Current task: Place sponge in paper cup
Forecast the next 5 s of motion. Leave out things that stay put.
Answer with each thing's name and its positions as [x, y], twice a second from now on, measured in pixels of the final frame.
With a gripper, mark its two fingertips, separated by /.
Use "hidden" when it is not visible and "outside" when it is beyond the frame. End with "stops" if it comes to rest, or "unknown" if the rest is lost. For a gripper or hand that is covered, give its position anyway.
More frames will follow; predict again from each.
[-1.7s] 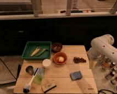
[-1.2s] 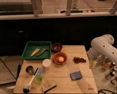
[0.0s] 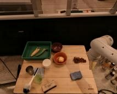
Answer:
robot's right gripper: [91, 70]/[87, 56] [91, 72]/[86, 58] [90, 75]/[85, 61] [88, 78]/[83, 64] [87, 80]/[82, 67] [87, 81]/[80, 68] [86, 81]/[79, 69] [86, 81]/[78, 69] [86, 81]/[77, 70] [86, 81]/[76, 71] [86, 81]/[75, 71]

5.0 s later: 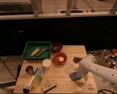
robot's right gripper: [86, 81]/[75, 71] [86, 81]/[75, 72] [86, 81]/[75, 72] [86, 81]/[75, 73] [86, 81]/[75, 73] [86, 81]/[75, 73] [87, 81]/[75, 74] [87, 81]/[75, 74] [87, 81]/[75, 75] stops

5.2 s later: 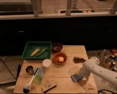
blue sponge: [77, 78] [78, 78] [81, 78] [76, 75] [74, 73] [73, 75] [74, 74] [74, 74] [74, 74] [74, 75] [74, 75]
robot's right gripper: [86, 81]/[77, 76] [85, 80]/[78, 77] [83, 76]/[82, 76] [82, 74]/[81, 74] [83, 74]/[74, 71] [82, 75]/[70, 70] [81, 74]/[68, 69] [81, 76]/[69, 71] [82, 78]/[70, 72] [83, 78]/[71, 73] [81, 78]/[73, 74]

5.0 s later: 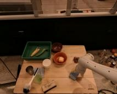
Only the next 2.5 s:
blue sponge: [74, 75] [76, 77] [77, 76] [76, 75] [76, 75] [74, 75]
robot's right gripper: [81, 78]/[73, 74] [78, 76]/[77, 75] [78, 75]/[77, 75] [77, 73]/[76, 73] [78, 74]/[74, 73] [80, 75]/[71, 72]

